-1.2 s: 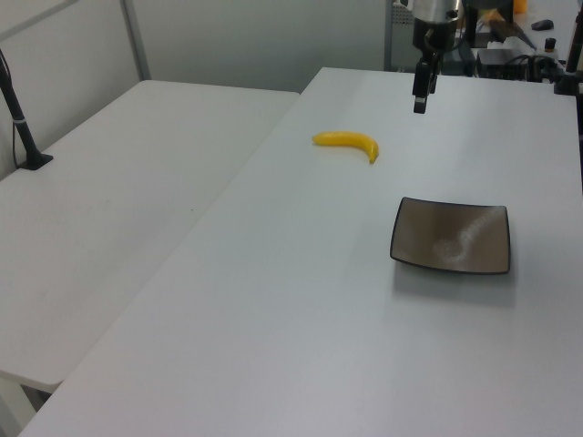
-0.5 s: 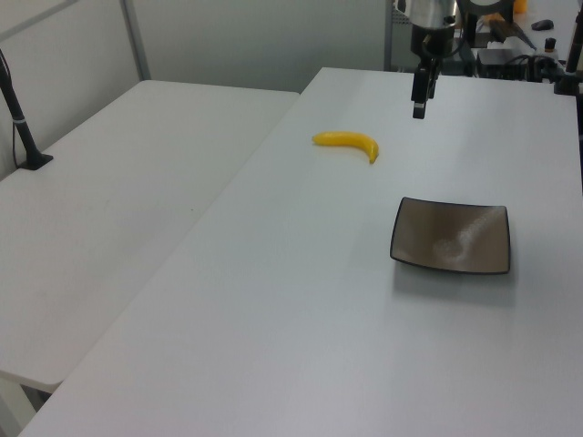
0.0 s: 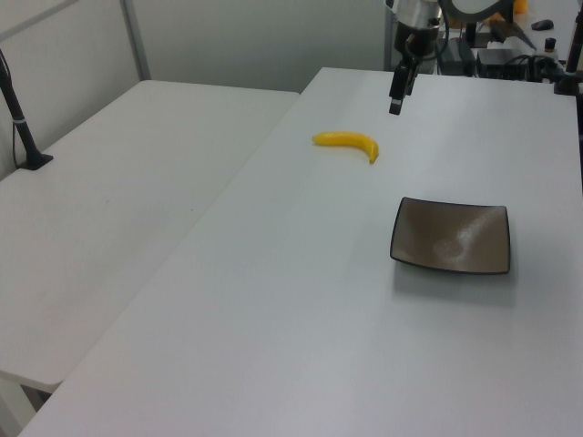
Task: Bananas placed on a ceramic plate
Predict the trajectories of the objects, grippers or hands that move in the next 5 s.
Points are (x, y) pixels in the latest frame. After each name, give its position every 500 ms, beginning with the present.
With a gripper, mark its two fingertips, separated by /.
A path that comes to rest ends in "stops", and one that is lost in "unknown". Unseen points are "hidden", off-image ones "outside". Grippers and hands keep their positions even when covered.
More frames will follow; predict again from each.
yellow banana: (350, 141) (350, 141) (350, 141) (350, 141) (350, 141) (347, 136) (343, 127) (350, 119) (365, 126) (396, 150) (428, 196)
gripper: (406, 95)/(395, 113) (385, 94)/(370, 110) (376, 94)/(359, 108) (370, 108)/(352, 121) (367, 129)/(349, 142) (360, 141)/(351, 148) (352, 127)/(346, 131) (361, 115)/(356, 120) (378, 128)/(373, 133) (404, 149)/(401, 154) (438, 167)/(437, 177)

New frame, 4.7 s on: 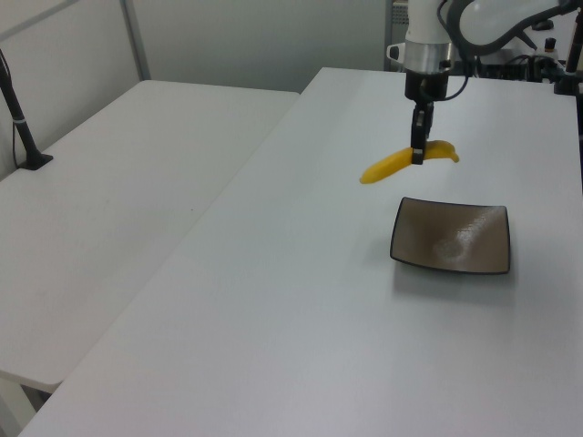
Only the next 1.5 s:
yellow banana: (409, 158) (438, 216) (446, 233) (446, 233)
gripper: (418, 157)/(416, 163) (439, 163)/(438, 179) (435, 145)/(433, 163) (437, 88)/(429, 104)

